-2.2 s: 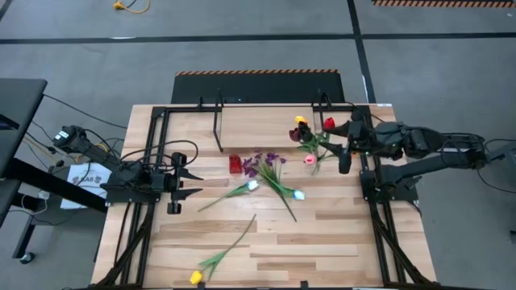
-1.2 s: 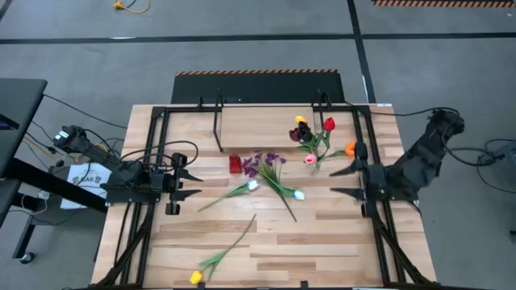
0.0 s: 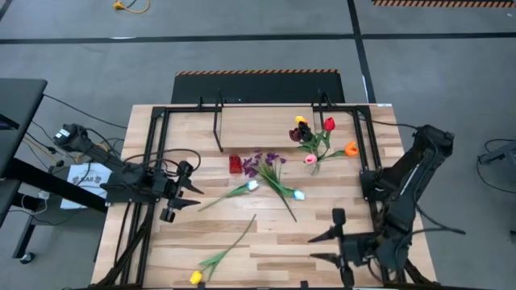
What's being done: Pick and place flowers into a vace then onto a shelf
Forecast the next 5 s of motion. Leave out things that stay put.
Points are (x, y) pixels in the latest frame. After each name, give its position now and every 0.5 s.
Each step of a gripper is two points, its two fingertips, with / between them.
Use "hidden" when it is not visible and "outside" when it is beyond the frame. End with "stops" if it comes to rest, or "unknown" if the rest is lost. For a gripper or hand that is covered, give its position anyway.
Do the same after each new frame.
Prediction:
white and blue tulip: (234, 193) (234, 193) (234, 193) (234, 194) (234, 195) (234, 197) (232, 205) (229, 214) (226, 224) (230, 228) (233, 230)
robot's left gripper: (203, 195)/(200, 203) (210, 197)/(208, 204) (214, 200)/(214, 207) (217, 204)/(217, 210) (219, 194)/(220, 200) (219, 198)/(219, 200) (223, 207)/(223, 207) (219, 210)/(219, 210) (219, 219)/(219, 219) (227, 224)/(227, 224) (228, 225)/(228, 225)
robot's right gripper: (310, 254)/(309, 242) (297, 261)/(296, 251) (291, 255)/(290, 245) (291, 255)/(290, 245) (291, 255)/(290, 245) (291, 255)/(290, 245) (289, 253)/(289, 244) (285, 250)/(285, 241) (268, 251)/(268, 242) (243, 243)/(244, 234) (234, 235)/(235, 222)

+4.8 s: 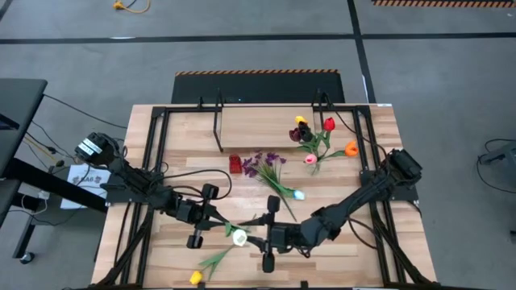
white and blue tulip: (233, 230) (233, 230) (234, 230) (237, 227) (237, 224) (237, 226) (237, 226) (238, 225) (238, 224) (237, 221) (228, 206)
robot's left gripper: (228, 225)/(228, 225) (228, 225)/(228, 225) (229, 225)/(229, 225) (235, 222)/(233, 226) (241, 224)/(237, 235) (242, 220)/(239, 230) (238, 217)/(236, 228) (238, 217)/(236, 228) (238, 222)/(238, 223) (238, 221)/(238, 221) (231, 209)/(231, 209)
robot's right gripper: (238, 235)/(238, 226) (231, 237)/(232, 220) (231, 228)/(231, 227) (230, 225)/(230, 225) (232, 222)/(232, 222) (234, 223)/(234, 223) (235, 224)/(235, 224) (234, 224)/(234, 224) (234, 224)/(234, 224) (235, 228)/(235, 220) (237, 233)/(239, 217)

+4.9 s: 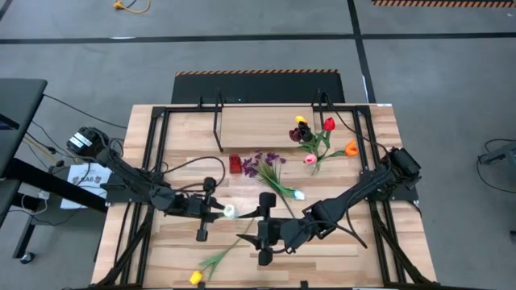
white and blue tulip: (231, 213) (213, 180) (214, 156) (215, 146) (223, 144) (228, 142) (231, 147) (240, 160) stops
robot's left gripper: (234, 212)/(234, 212) (215, 182)/(215, 182) (221, 157)/(221, 157) (221, 147)/(221, 147) (228, 147)/(228, 147) (232, 143)/(232, 144) (232, 144)/(234, 150) (230, 149)/(232, 157) (224, 157)/(225, 166) (223, 166)/(223, 176) (223, 167)/(223, 176)
robot's right gripper: (237, 234)/(238, 219) (239, 235)/(240, 219) (239, 235)/(240, 220) (239, 235)/(240, 221) (239, 235)/(240, 221) (240, 236)/(241, 222) (240, 236)/(241, 222) (246, 234)/(247, 220) (272, 220)/(275, 209) (291, 212)/(294, 202) (287, 202)/(291, 194)

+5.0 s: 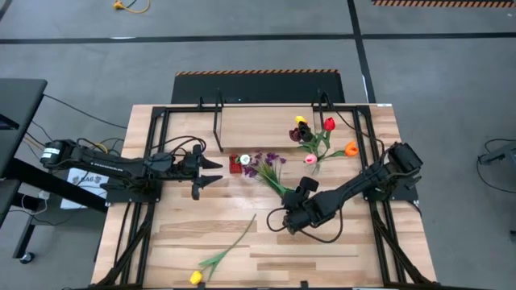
white and blue tulip: (281, 187) (281, 187) (281, 189) (276, 203) (269, 223) (263, 238) (259, 227) (256, 220) (254, 217) (252, 215) (251, 213)
robot's left gripper: (223, 167)/(223, 176) (223, 167)/(223, 176) (223, 167)/(223, 176) (223, 169)/(223, 178) (221, 185)/(219, 195) (231, 202)/(228, 213) (248, 213)/(244, 224) (254, 210)/(252, 221) stops
robot's right gripper: (287, 202)/(291, 194) (287, 196)/(291, 188) (289, 194)/(289, 194) (294, 208)/(294, 208) (291, 229)/(291, 229) (286, 229)/(286, 229) (282, 220)/(282, 220) (280, 221)/(280, 221) (276, 218)/(276, 218) (270, 211)/(270, 211) (270, 210)/(270, 210)

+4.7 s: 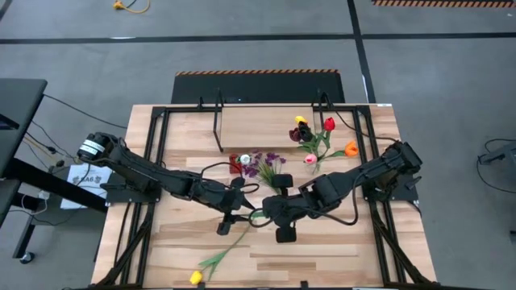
white and blue tulip: (251, 213) (251, 213) (252, 211) (251, 209) (240, 204) (208, 201) (193, 205) (196, 207) (202, 203) (207, 205) (211, 207)
robot's left gripper: (254, 210)/(252, 220) (255, 208)/(252, 219) (255, 212)/(254, 212) (255, 210)/(255, 210) (244, 203)/(244, 203) (205, 207)/(205, 207) (201, 211)/(201, 211) (204, 211)/(204, 211) (208, 208)/(208, 209) (212, 210)/(212, 210) (222, 212)/(222, 215)
robot's right gripper: (267, 211)/(267, 211) (270, 209)/(270, 209) (270, 209)/(270, 209) (270, 212)/(270, 206) (271, 221)/(269, 205) (260, 228)/(259, 210) (221, 223)/(220, 203) (205, 230)/(203, 211) (200, 217)/(200, 200) (202, 209)/(202, 208) (208, 210)/(208, 210)

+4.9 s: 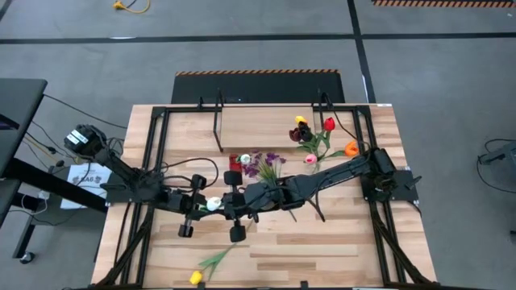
white and blue tulip: (210, 207) (213, 209) (214, 209) (214, 207) (212, 199) (210, 191) (207, 182) (208, 177) (210, 180) (217, 175) (229, 163)
robot's left gripper: (218, 211)/(218, 213) (228, 213)/(226, 220) (223, 210)/(221, 218) (224, 210)/(224, 211) (222, 204)/(222, 204) (210, 190)/(210, 190) (211, 184)/(211, 184) (219, 183)/(219, 183) (219, 185)/(219, 185) (232, 195)/(232, 195) (247, 178)/(247, 178)
robot's right gripper: (207, 210)/(207, 210) (211, 211)/(211, 211) (212, 212)/(212, 212) (212, 212)/(212, 212) (217, 216)/(217, 203) (227, 231)/(226, 213) (253, 245)/(253, 243) (266, 284)/(266, 284) (283, 249)/(283, 249) (291, 253)/(291, 253) (290, 252)/(290, 252)

